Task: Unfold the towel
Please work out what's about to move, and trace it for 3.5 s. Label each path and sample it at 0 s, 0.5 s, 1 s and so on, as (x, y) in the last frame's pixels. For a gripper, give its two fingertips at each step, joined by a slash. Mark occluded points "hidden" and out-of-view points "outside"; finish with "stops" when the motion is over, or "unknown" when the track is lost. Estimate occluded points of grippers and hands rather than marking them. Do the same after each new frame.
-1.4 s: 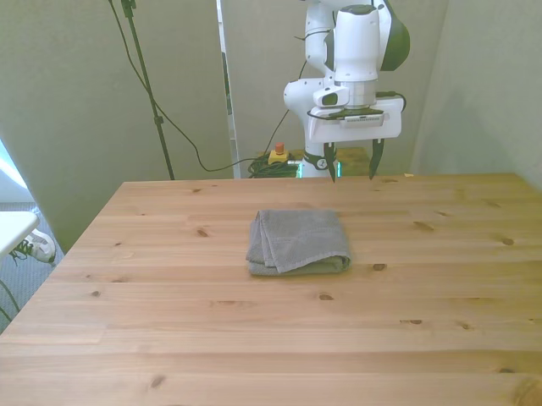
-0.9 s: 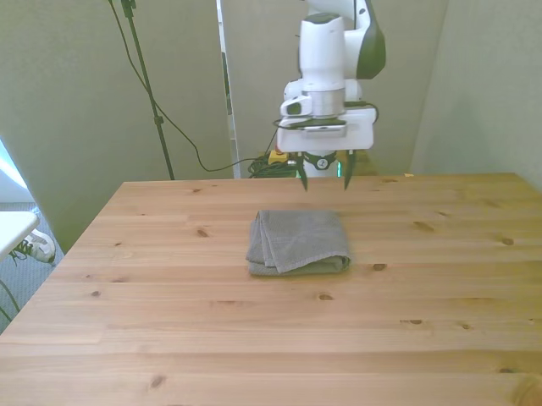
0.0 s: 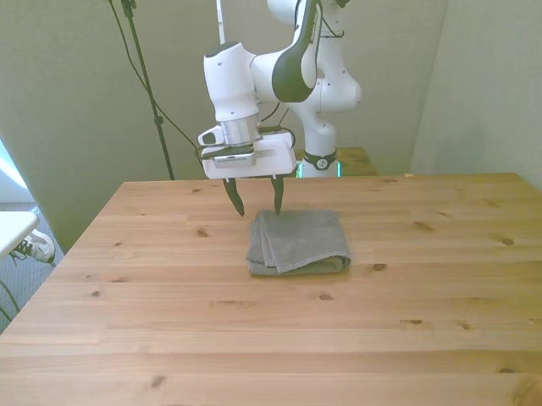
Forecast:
grey towel: (299, 243) (299, 243) (304, 242) (305, 242) (308, 239) (320, 239) (360, 250) (375, 267)
gripper: (246, 213)/(278, 212) (256, 219)/(289, 216) (266, 210)/(291, 207) (276, 211)/(284, 210) (297, 197)/(297, 197) (354, 187)/(354, 187) (447, 230)/(447, 230) (491, 252)/(491, 252)

